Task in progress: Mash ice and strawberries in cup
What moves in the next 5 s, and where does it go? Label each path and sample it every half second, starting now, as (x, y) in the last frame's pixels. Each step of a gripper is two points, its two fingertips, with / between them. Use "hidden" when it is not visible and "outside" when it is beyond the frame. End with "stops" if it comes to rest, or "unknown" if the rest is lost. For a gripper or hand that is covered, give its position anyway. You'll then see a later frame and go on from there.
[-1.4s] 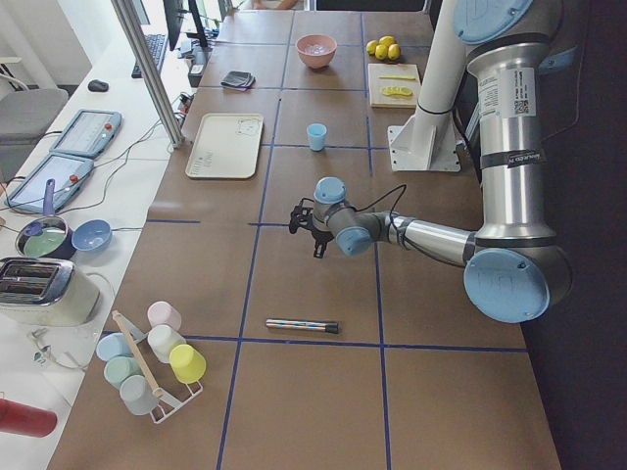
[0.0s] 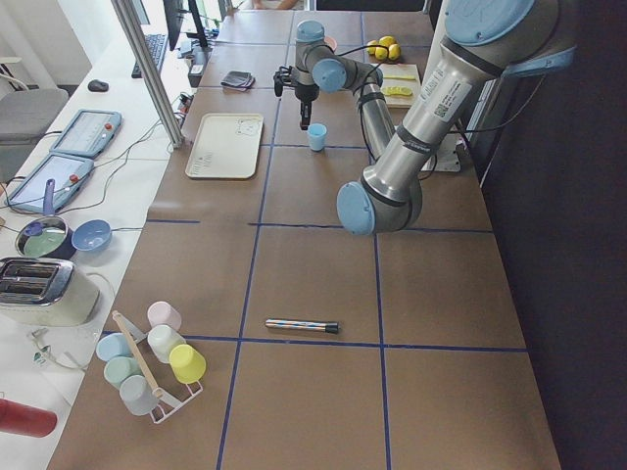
small red strawberry: (304, 126) (312, 122) (320, 118) hidden hidden hidden hidden hidden hidden hidden hidden
robot's left gripper: (305, 132)/(305, 125) (315, 121)/(315, 116) (324, 121)/(323, 116) (323, 120)/(322, 115) (323, 122)/(321, 109) (304, 142)/(308, 127) (262, 199)/(275, 180) (263, 284)/(279, 258) (261, 330)/(272, 300) (272, 332)/(280, 303) (281, 336)/(288, 307)

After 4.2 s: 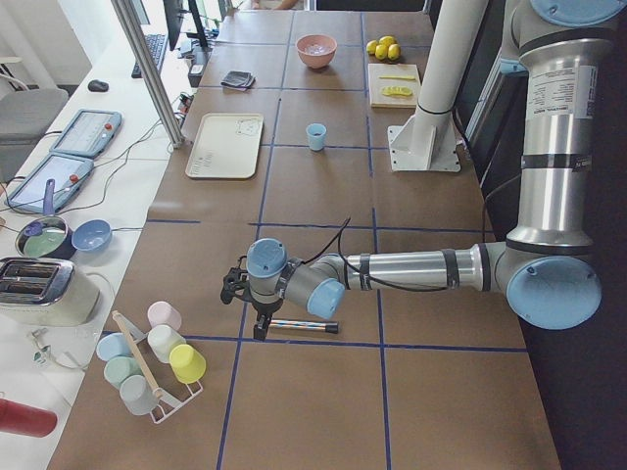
steel muddler with black tip: (303, 325) (303, 325) (303, 325) (302, 323) (302, 321) (289, 285) (271, 222) (284, 170) (297, 118) (310, 73) (312, 87)
robot's left gripper: (263, 333)/(272, 303) (276, 334)/(284, 305) (283, 335)/(290, 306) (287, 332)/(293, 308) (289, 327)/(292, 315) (282, 305)/(284, 297) (254, 215)/(260, 208) (263, 136)/(271, 132) (293, 84)/(301, 82) (305, 60)/(313, 59) (304, 76)/(311, 75)

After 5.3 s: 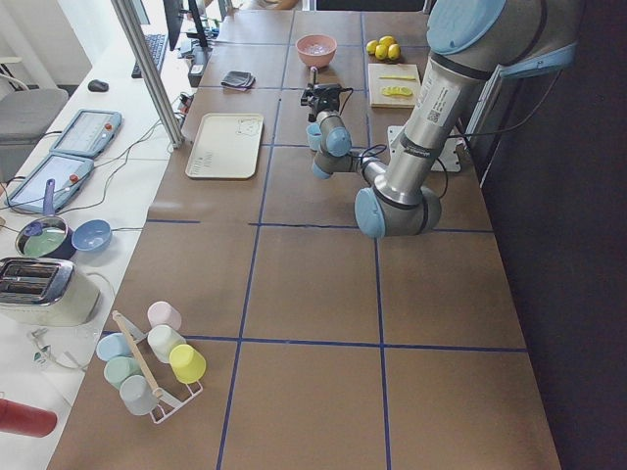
steel muddler with black tip: (312, 95) (318, 101) (318, 108) (315, 107) (310, 97) (308, 100) (306, 106) (298, 123) (276, 166) (271, 213) (274, 262)
robot's left gripper: (309, 84)/(316, 84) (316, 91)/(323, 91) (314, 99)/(322, 99) (315, 102)/(322, 101) (307, 88)/(314, 87) (302, 68)/(309, 67) (301, 74)/(308, 73) (290, 117)/(296, 117) (263, 161)/(270, 160) (249, 213)/(255, 208) (259, 269)/(263, 262)

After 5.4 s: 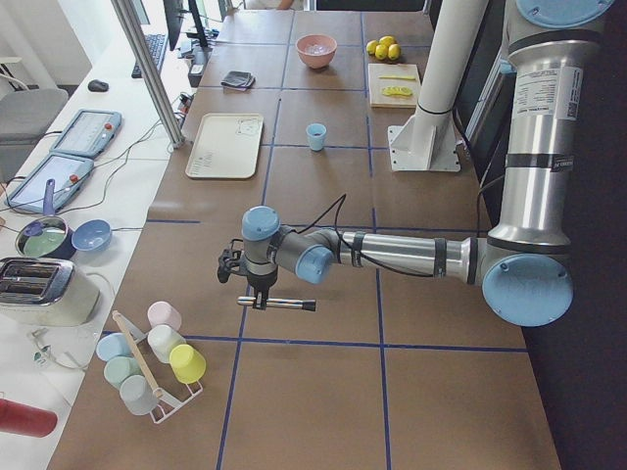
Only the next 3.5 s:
steel muddler with black tip: (277, 304) (288, 309) (296, 315) (296, 318) (297, 322) stops
robot's left gripper: (262, 307)/(264, 298) (277, 312)/(279, 304) (284, 321)/(286, 313) (281, 325)/(286, 303) (273, 311)/(284, 285) (268, 324)/(280, 292) (284, 344)/(294, 309) (285, 347)/(296, 312)

